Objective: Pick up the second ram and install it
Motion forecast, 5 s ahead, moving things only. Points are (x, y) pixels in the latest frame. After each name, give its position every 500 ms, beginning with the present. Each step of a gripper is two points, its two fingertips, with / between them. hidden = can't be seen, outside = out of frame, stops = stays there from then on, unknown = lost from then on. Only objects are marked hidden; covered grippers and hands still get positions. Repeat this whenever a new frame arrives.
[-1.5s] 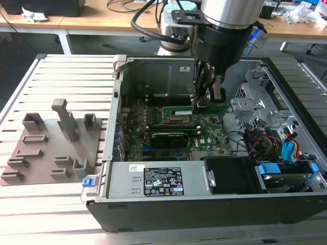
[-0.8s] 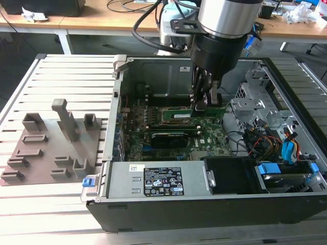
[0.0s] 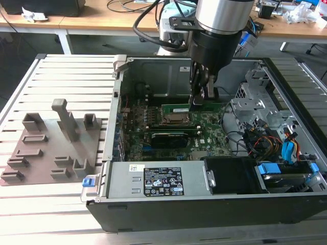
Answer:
green RAM stick: (193, 108) (192, 106) (191, 103) (190, 101) (190, 101) (190, 104) (189, 106) (189, 108) (189, 110) (188, 112) (186, 113)
gripper: (192, 114)/(192, 115) (190, 106)/(190, 107) (190, 106)/(190, 107) (190, 106)/(190, 107) (190, 106)/(191, 107) (190, 107)/(190, 108) (189, 111)/(189, 113) (189, 113)/(189, 115) (189, 115)/(189, 116) (188, 116)/(189, 117) (188, 119)/(188, 120)

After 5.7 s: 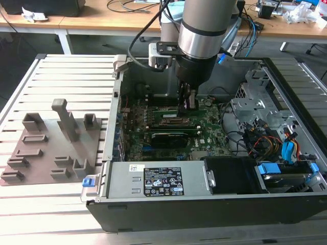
green RAM stick: (179, 114) (177, 116) (175, 117) (175, 117) (174, 119) (174, 121) (174, 123) stops
gripper: (180, 119)/(180, 120) (178, 120)/(179, 122) (176, 123)/(176, 124) (176, 122)/(176, 123) (175, 124)/(175, 125) (174, 126)/(174, 127) (175, 127)/(175, 129) stops

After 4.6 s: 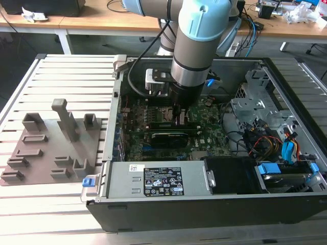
gripper: (174, 129)/(174, 130) (174, 129)/(174, 130) (174, 129)/(174, 130) (174, 130)/(174, 131) (174, 129)/(174, 132) (175, 128)/(175, 131) (175, 120)/(175, 120) (175, 115)/(175, 116) (175, 115)/(175, 115) (176, 115)/(176, 115) (190, 116)/(190, 116)

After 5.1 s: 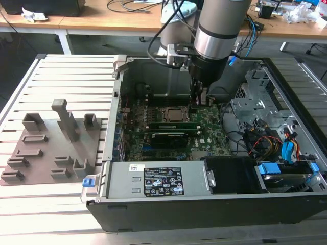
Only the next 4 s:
gripper: (191, 116)/(191, 116) (193, 121)/(193, 121) (193, 125)/(193, 125) (192, 127)/(192, 127) (192, 125)/(192, 125) (183, 126)/(183, 126) (168, 126)/(168, 126) (158, 128)/(158, 128) (162, 127)/(162, 127)

